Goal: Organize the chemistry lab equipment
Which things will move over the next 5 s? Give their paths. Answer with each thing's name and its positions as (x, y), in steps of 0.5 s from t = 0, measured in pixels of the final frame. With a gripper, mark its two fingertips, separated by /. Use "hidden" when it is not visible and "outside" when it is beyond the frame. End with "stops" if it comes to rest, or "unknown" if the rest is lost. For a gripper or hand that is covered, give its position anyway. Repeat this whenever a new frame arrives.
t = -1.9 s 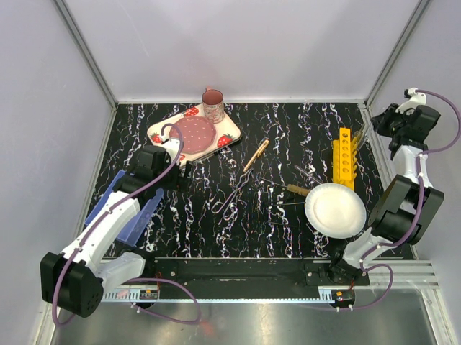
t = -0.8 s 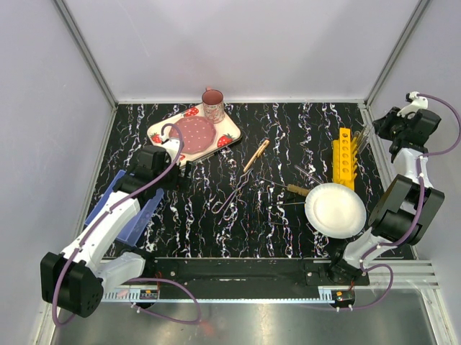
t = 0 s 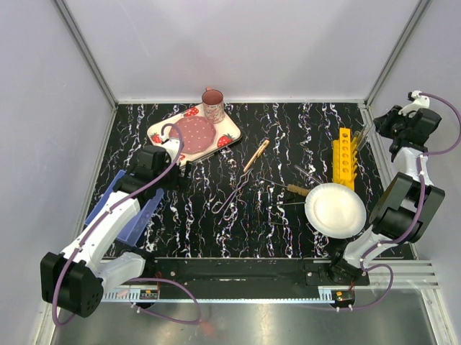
robot's right gripper: (377, 120)/(380, 121) (372, 128)/(376, 129) (368, 132)/(374, 134) (370, 133)/(374, 134) (368, 137)/(372, 138) (365, 142)/(370, 142) (360, 142)/(377, 142) (356, 142)/(382, 136) (315, 153)/(331, 143) (304, 174)/(319, 164) (295, 174)/(306, 165)

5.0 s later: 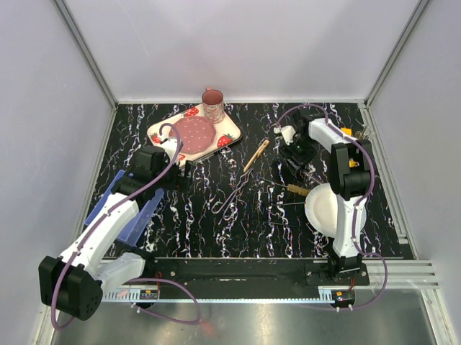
glass test tube: (308, 175) (307, 172) (311, 164) (340, 130) (360, 146) (366, 144) stops
robot's right gripper: (295, 174)/(306, 165) (300, 171)/(302, 169) (293, 156)/(295, 154) (332, 113)/(335, 111) (365, 129)/(368, 128) (379, 124)/(383, 125) (379, 123)/(382, 124) (377, 127)/(381, 128) stops

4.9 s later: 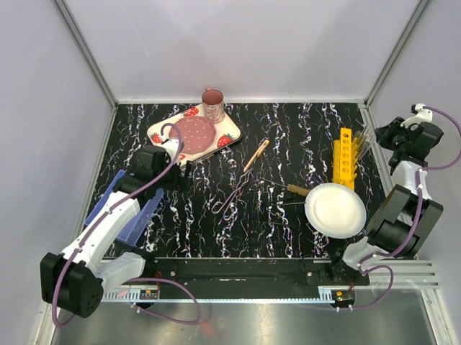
robot's right gripper: (378, 130)/(381, 131) (379, 128)/(382, 129) (375, 133)/(379, 134) (371, 138)/(375, 140) (369, 144)/(372, 145) (369, 146)/(371, 146) (368, 147)/(370, 148) (367, 148)/(370, 149) (366, 150)/(369, 150) (361, 154)/(368, 154) (373, 140)/(382, 143)

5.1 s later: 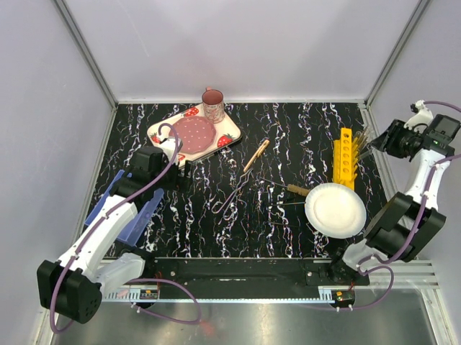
robot's right gripper: (372, 143)/(381, 146) (380, 150)/(392, 158) (381, 146)/(391, 155) (383, 144)/(391, 151) (386, 144)/(390, 148) (385, 142)/(388, 144) (382, 134)/(385, 136) (376, 131)/(380, 133) (377, 128)/(381, 131) (375, 127)/(379, 130) (377, 127)/(384, 130)

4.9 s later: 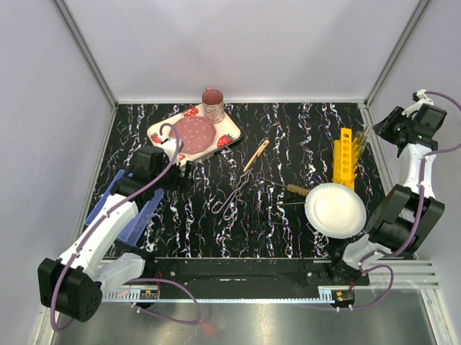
glass test tube: (205, 157) (205, 157) (205, 157) (205, 157) (205, 157) (204, 157) (203, 158) (203, 159) (206, 161) (210, 164) (213, 168)
robot's left gripper: (170, 175)/(193, 182) (170, 175)/(193, 182) (183, 179)/(204, 184) (184, 174)/(206, 177) (179, 180)/(200, 174) (176, 175)/(197, 168) (174, 171)/(195, 166) (181, 170)/(200, 169) (195, 174)/(210, 177) (200, 163)/(215, 167) (209, 163)/(222, 167)
robot's right gripper: (375, 127)/(381, 130) (363, 134)/(383, 137) (327, 153)/(345, 148) (311, 164)/(324, 157) stops

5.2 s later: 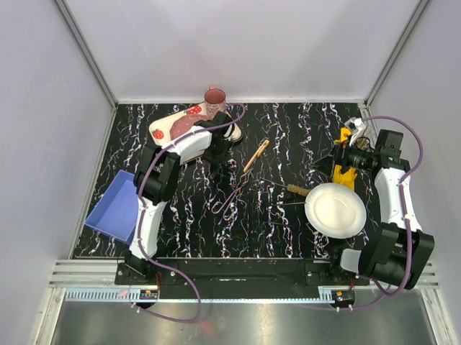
glass test tube: (215, 170) (217, 171) (222, 168) (231, 185) hidden hidden hidden hidden (354, 140) (361, 148) (362, 155)
robot's left gripper: (214, 163)/(223, 166) (219, 167)/(221, 167) (224, 165)/(226, 164) (238, 180)/(239, 179) (241, 188)/(242, 188) (242, 189)/(243, 188) (237, 188)/(245, 183) (191, 157)/(208, 151) (161, 162)/(184, 161) (158, 169)/(182, 170) (159, 169)/(182, 171)
robot's right gripper: (310, 165)/(322, 158) (309, 170)/(320, 161) (297, 170)/(293, 142) (258, 210)/(235, 197) (245, 205)/(225, 195) (238, 200)/(233, 197) (234, 196)/(231, 194) (235, 188)/(233, 184) (303, 125)/(305, 121) (368, 120)/(372, 120) (369, 137)/(372, 138)

